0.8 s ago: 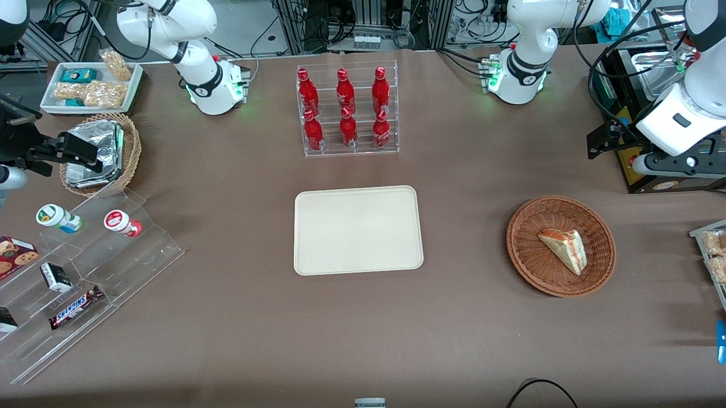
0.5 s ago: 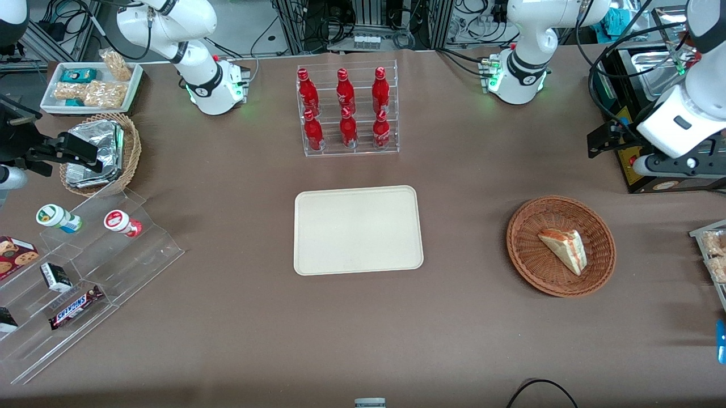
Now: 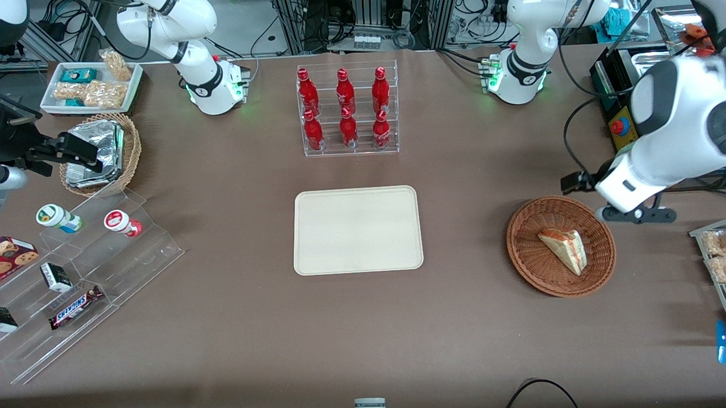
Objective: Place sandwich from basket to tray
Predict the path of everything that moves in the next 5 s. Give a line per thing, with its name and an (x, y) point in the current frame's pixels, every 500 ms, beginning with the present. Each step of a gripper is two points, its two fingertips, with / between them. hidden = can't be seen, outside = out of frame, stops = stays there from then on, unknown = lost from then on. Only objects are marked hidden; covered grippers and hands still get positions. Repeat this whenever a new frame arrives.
triangular sandwich: (565, 249) (565, 249) (565, 249) (565, 249) (563, 243) (521, 236) (438, 231) (377, 228) (361, 229) stops
gripper: (567, 190)/(606, 191) (556, 218)/(588, 211) (566, 239)/(590, 222) (558, 249)/(576, 231) (565, 243)/(571, 237) (521, 224)/(526, 223) (429, 220)/(434, 219) (369, 215)/(374, 214) (358, 217)/(363, 216) (350, 223)/(367, 221) (357, 205)/(389, 198)

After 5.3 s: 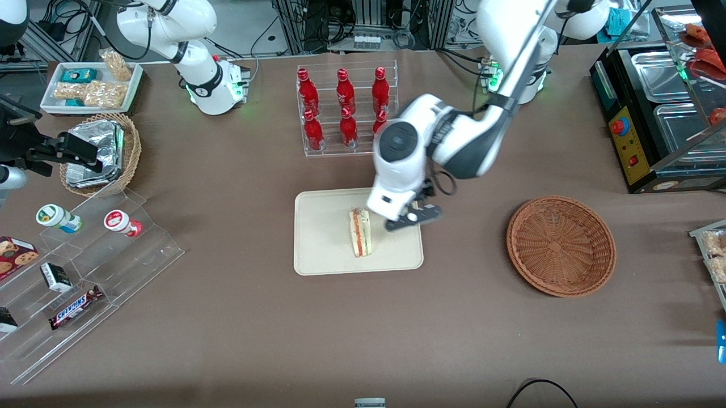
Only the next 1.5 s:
gripper: (388, 211)/(420, 201) (461, 209)/(497, 203) (526, 184)/(566, 184) (584, 166)/(628, 167)

